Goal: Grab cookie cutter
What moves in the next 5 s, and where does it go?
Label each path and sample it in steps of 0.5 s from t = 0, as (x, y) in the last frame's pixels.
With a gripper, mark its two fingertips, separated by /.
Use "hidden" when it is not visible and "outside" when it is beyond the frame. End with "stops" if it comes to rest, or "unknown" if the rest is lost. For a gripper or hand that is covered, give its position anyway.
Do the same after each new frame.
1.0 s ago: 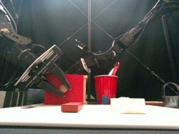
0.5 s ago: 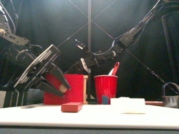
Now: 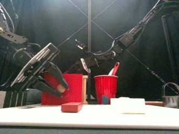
left gripper: (68, 89)/(62, 97) (72, 83)/(60, 98) (69, 70)/(58, 87) (61, 53)/(56, 68) (53, 36)/(53, 49) (49, 29)/(52, 41) (49, 29)/(52, 41) (48, 30)/(52, 41) (48, 32)/(51, 43) (48, 34)/(50, 45) (48, 35)/(50, 46)
right gripper: (62, 77)/(63, 77) (62, 77)/(63, 77) (62, 73)/(63, 74) (63, 66)/(64, 67) (63, 59)/(64, 60) (76, 49)/(77, 51) (99, 37)/(100, 39) (110, 33)/(111, 35) (113, 35)/(114, 37) (114, 36)/(115, 38) (114, 37)/(115, 39)

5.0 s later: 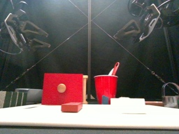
left gripper: (48, 35)/(50, 46) (48, 36)/(50, 46) (48, 36)/(50, 46) (48, 36)/(50, 46) (48, 35)/(51, 45) (51, 35)/(53, 41) (54, 34)/(55, 37) (54, 35)/(55, 38) (54, 36)/(54, 39) (54, 37)/(54, 40) (54, 37)/(54, 40)
right gripper: (114, 37)/(115, 39) (114, 37)/(115, 39) (114, 37)/(115, 39) (114, 37)/(115, 39) (117, 39)/(119, 41) (133, 50)/(136, 52) (148, 62)/(153, 62) (160, 76)/(170, 73) (164, 84)/(175, 83) (167, 88)/(175, 87) (169, 90)/(174, 90)

